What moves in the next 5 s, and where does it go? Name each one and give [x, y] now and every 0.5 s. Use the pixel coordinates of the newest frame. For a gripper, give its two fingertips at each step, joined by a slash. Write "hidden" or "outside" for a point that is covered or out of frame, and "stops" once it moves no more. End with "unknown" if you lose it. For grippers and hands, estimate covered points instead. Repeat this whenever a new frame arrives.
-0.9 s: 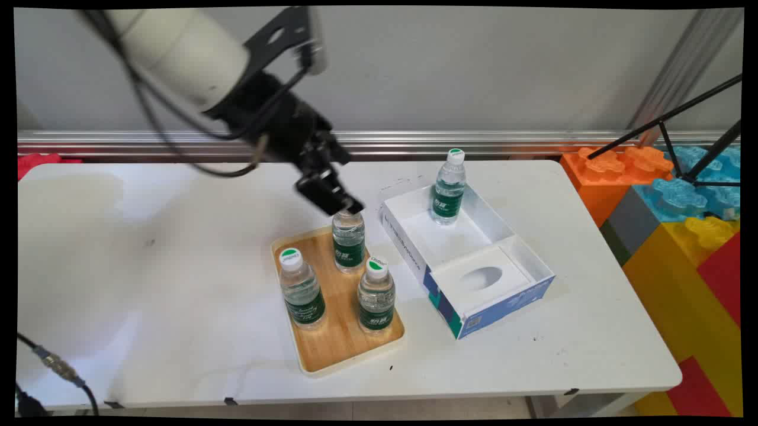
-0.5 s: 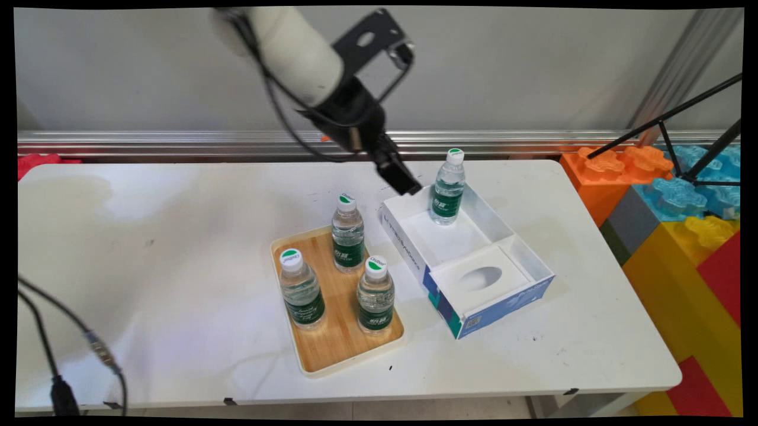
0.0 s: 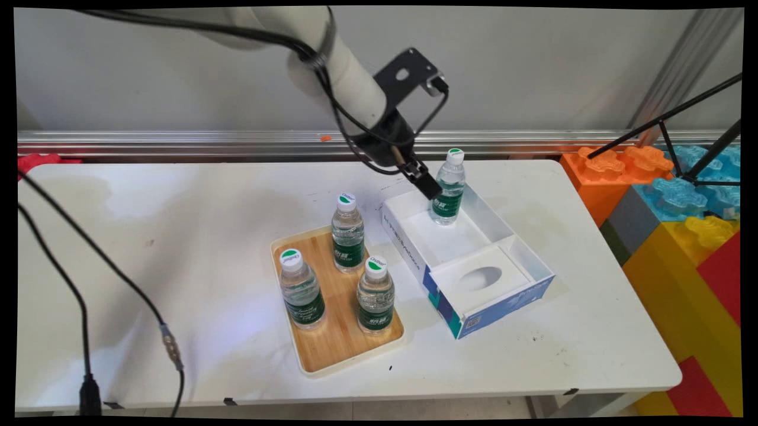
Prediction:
water bottle with green label: [448, 191] [448, 191] [450, 189] [452, 187] [455, 186] [455, 174] [455, 140] [425, 117] [366, 114] [336, 136] [318, 164]
robot gripper: [435, 195]/[439, 186] [452, 197]/[456, 186] [467, 201]/[469, 186] [473, 200]/[473, 185] [470, 196]/[471, 184] [470, 184]/[472, 172] [470, 152]/[472, 140] [440, 128]/[444, 117] [379, 125]/[384, 114] [346, 147]/[352, 134] [325, 176]/[332, 160]

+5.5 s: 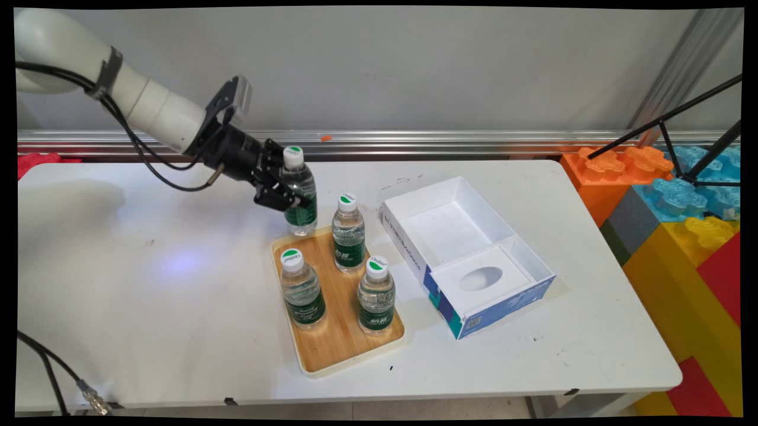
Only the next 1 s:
water bottle with green label: [298, 194] [297, 211] [295, 223]
robot gripper: [302, 207]/[310, 188] [300, 225]/[309, 205] [297, 240]/[306, 217]

